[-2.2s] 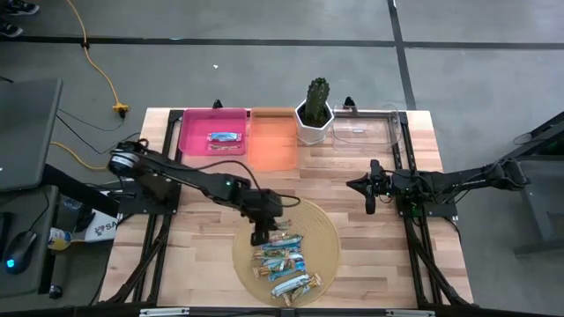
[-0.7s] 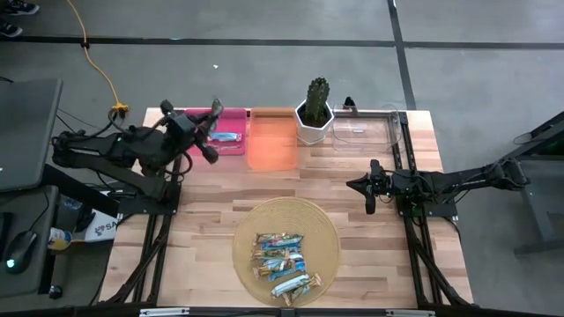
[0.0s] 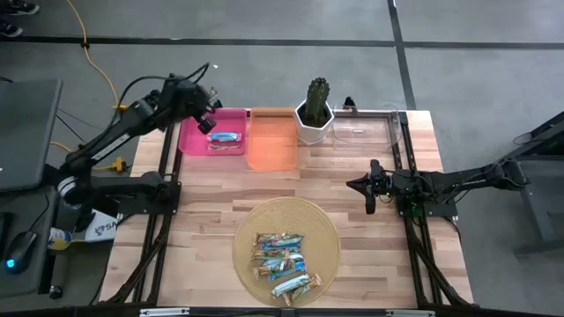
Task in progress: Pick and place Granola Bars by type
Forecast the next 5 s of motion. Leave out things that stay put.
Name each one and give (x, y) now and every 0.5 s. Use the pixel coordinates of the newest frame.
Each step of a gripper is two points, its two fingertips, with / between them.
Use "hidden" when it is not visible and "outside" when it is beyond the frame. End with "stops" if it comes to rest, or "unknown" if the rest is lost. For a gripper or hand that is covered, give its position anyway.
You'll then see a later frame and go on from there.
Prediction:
brown and silver granola bar: (211, 98) (220, 113) hidden hidden hidden (228, 129) stops
robot's left gripper: (205, 99)/(207, 101) (216, 116)/(217, 117) (219, 127)/(219, 128) (228, 130)/(228, 131) (230, 127)/(231, 129) (227, 127)/(228, 133) (224, 126)/(226, 132) (231, 129)/(233, 134) (235, 141)/(236, 147) (247, 170)/(247, 177) (264, 210)/(263, 218)

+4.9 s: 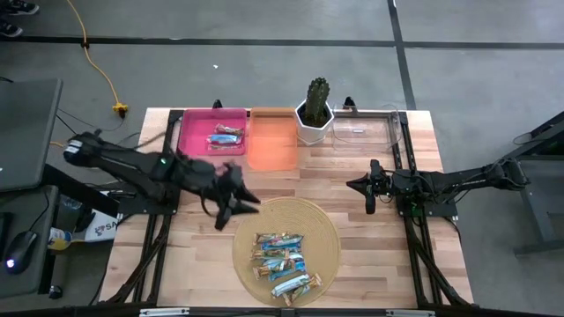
blue granola bar: (284, 241) (284, 241) (284, 241) (284, 241) (284, 241) (284, 241) (285, 241) (285, 241) (287, 242) (291, 227) (289, 200)
robot's left gripper: (261, 203)/(260, 211) (274, 232)/(274, 241) (274, 231)/(273, 242) (278, 231)/(277, 245) (280, 231)/(278, 245) (282, 234)/(280, 247) (280, 235)/(279, 248) (279, 237)/(279, 246) (280, 242)/(279, 246) (285, 227)/(284, 231) (278, 193)/(278, 196)

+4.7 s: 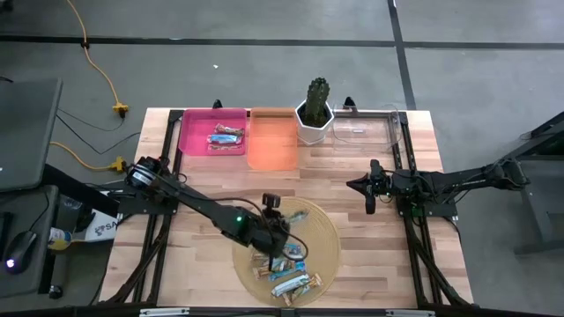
blue granola bar: (292, 219) (288, 190) (290, 170) (243, 107) (198, 57) (209, 57) (218, 88) (217, 118) (220, 126) stops
robot's left gripper: (284, 214)/(283, 219) (277, 189)/(277, 192) (279, 172)/(280, 176) (238, 115)/(241, 120) (175, 60)/(180, 64) (207, 61)/(209, 66) (216, 88)/(217, 91) (211, 125)/(211, 128) (216, 130)/(217, 133) (220, 129)/(222, 131) (220, 130)/(222, 131)

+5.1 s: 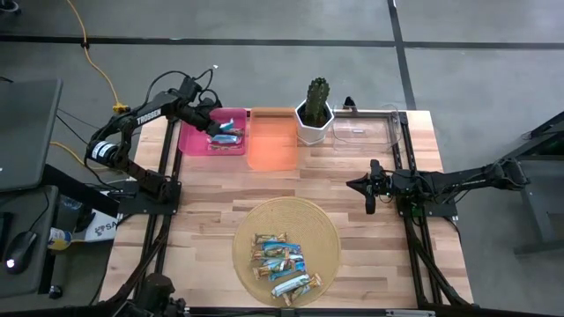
robot's left gripper: (220, 130)/(222, 132) (219, 130)/(225, 133) (224, 113)/(228, 117) (236, 127)/(238, 136) (239, 162)/(241, 175) (243, 190)/(243, 204) (250, 212)/(249, 225) (258, 227)/(257, 241) (262, 229)/(261, 242) stops

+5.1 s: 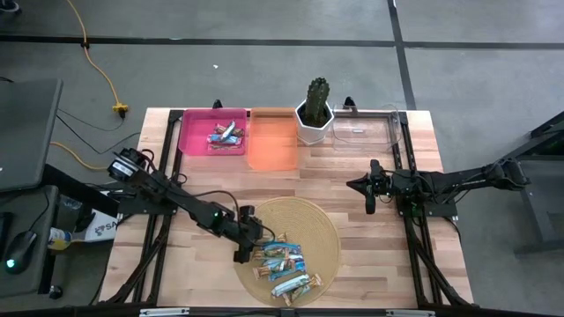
gold granola bar: (271, 238) (271, 238) (271, 238) (271, 238) (272, 239) (272, 238) (272, 235) (272, 233) (271, 232) (275, 228) (283, 216)
robot's left gripper: (260, 232)/(259, 245) (261, 231)/(260, 243) (260, 230)/(260, 243) (260, 233)/(259, 241) (262, 237)/(262, 243) (262, 234)/(262, 241) (264, 234)/(264, 241) (264, 229)/(264, 235) (264, 231)/(264, 235) (264, 231)/(264, 235) (267, 227)/(267, 231)

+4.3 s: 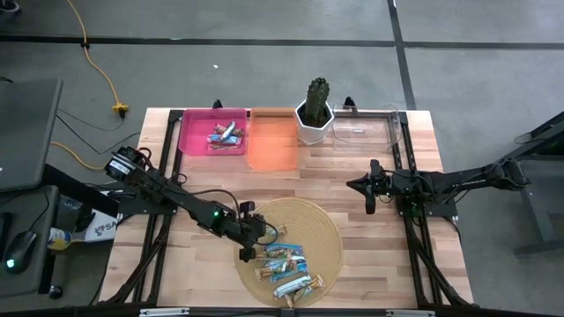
gold granola bar: (271, 232) (280, 221) (288, 209) (292, 189) (274, 140) (256, 91) hidden hidden hidden hidden hidden
robot's left gripper: (264, 231)/(264, 235) (264, 230)/(264, 235) (273, 213)/(274, 217) (286, 200)/(288, 205) (254, 143)/(258, 147) (248, 99)/(253, 102) (251, 91)/(255, 93) (263, 114)/(266, 116) (258, 132)/(261, 132) (257, 137)/(261, 137) (267, 148)/(270, 148)

